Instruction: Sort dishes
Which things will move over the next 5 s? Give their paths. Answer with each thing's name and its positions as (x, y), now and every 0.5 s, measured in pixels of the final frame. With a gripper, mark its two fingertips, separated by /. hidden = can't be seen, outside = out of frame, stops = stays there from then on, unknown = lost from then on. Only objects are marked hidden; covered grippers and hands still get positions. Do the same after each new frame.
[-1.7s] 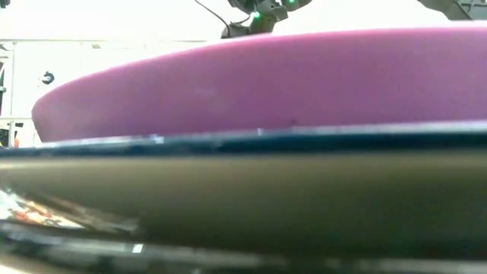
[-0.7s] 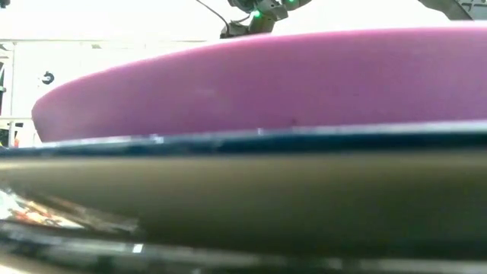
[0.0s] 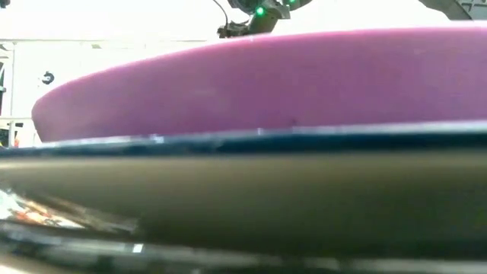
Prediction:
purple plastic plate: (295, 100) (295, 100) (295, 100) (295, 100) (295, 100) (295, 100) (295, 100) (294, 100) (287, 96) (272, 85) (258, 74)
robot's right gripper: (229, 85)/(239, 77) (229, 85)/(239, 77) (239, 62)/(249, 55) (258, 16)/(267, 18) outside outside outside/(394, 38) (421, 0)/(427, 54) (409, 108)/(414, 130) (366, 147)/(375, 157) (348, 148)/(350, 150)

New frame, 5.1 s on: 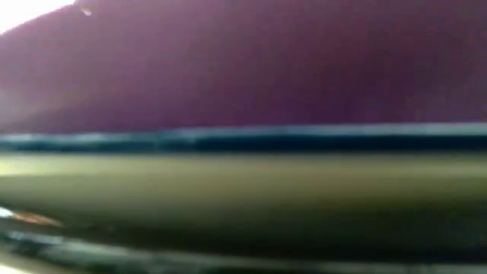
purple plastic plate: (255, 72) (265, 82) (276, 92) (280, 96) (280, 96) (280, 96) (280, 96) (292, 112) (305, 128) (307, 134) (304, 102)
robot's left gripper: outside outside outside outside outside outside (10, 78)/(10, 78) (56, 132)/(56, 132) (71, 148)/(71, 148) (60, 140)/(60, 140) (51, 72)/(51, 72)
robot's right gripper: (347, 149)/(347, 149) (357, 133)/(358, 135) (380, 79)/(383, 95) (406, 91)/(413, 121) (428, 105)/(435, 140) (404, 113)/(415, 142) (380, 128)/(394, 150) (351, 142)/(366, 157) (347, 152)/(354, 157) (351, 148)/(352, 149) (363, 116)/(364, 117)

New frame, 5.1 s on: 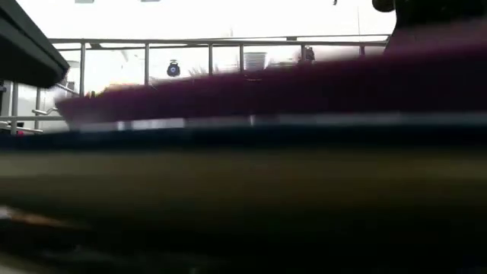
purple plastic plate: (304, 94) hidden hidden (314, 19) (275, 56) (267, 80) (263, 91) (264, 102) (269, 111) (271, 121) (271, 124)
robot's left gripper: (42, 53)/(42, 53) outside outside outside outside outside outside stops
robot's right gripper: (367, 107)/(368, 108) outside outside (336, 4)/(336, 4) (285, 29)/(285, 29) (272, 51)/(272, 50) (264, 64)/(264, 64) (263, 76)/(263, 75) (264, 84)/(264, 82) (266, 83)/(270, 75) (279, 67)/(284, 59)

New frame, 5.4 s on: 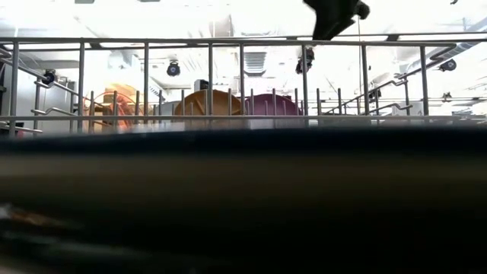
blue floral patterned plate: (254, 186) (254, 186) (254, 186) (254, 186) (261, 190) (274, 189) (280, 179) (278, 177) (282, 172) (286, 167) (290, 161)
green glazed plate: (245, 261) (245, 261) (245, 261) (245, 261) (248, 254) (255, 241) (257, 228) (257, 228) (260, 231) (264, 234) (269, 237)
robot's left gripper: outside outside outside outside outside outside (31, 168)/(31, 168) (32, 162)/(32, 162) (38, 167)/(38, 167) (52, 197)/(52, 197) (61, 204)/(61, 204)
robot's right gripper: (310, 47)/(318, 46) (347, 11)/(350, 21) outside outside outside (434, 151)/(449, 173) (407, 164)/(411, 168) (425, 154)/(426, 156) (438, 99)/(438, 100) (428, 82)/(429, 83) (421, 89)/(425, 96)

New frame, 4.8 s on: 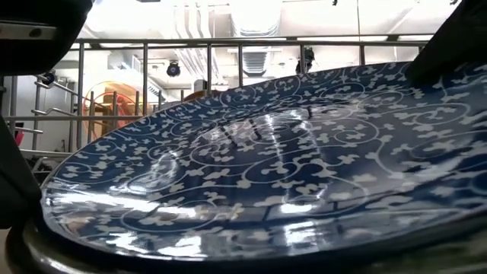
blue floral patterned plate: (289, 164) (291, 157) (292, 151) hidden hidden hidden hidden (287, 0) (289, 23) (257, 22) (227, 37)
green glazed plate: (266, 236) (273, 238) (280, 239) (284, 236) (286, 229) (287, 222) stops
robot's left gripper: (60, 201)/(60, 201) (72, 201)/(72, 201) (73, 201)/(72, 201) (45, 206)/(45, 206) (17, 141)/(17, 141) outside outside outside outside outside outside
robot's right gripper: (423, 83)/(424, 85) (410, 93)/(426, 120) (380, 94)/(395, 117) (412, 71)/(413, 72) (396, 49)/(396, 49) outside outside outside (311, 2)/(311, 2) (281, 3)/(281, 3) (252, 17)/(252, 17)

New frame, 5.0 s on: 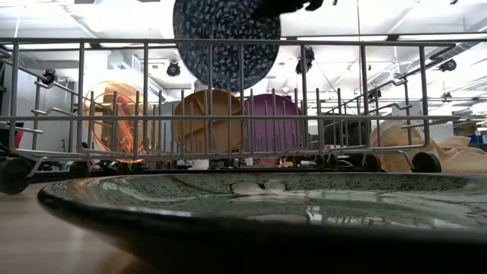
blue floral patterned plate: (227, 37) (219, 62) (212, 90) (209, 91) (205, 92) (196, 90) stops
robot's right gripper: (252, 17)/(252, 17) (241, 45)/(241, 45) (233, 70)/(232, 70) (234, 69)/(232, 69) (230, 52)/(228, 52) (232, 35)/(232, 36) (245, 27)/(243, 29) (269, 45)/(264, 48) (303, 18)/(300, 22) outside outside

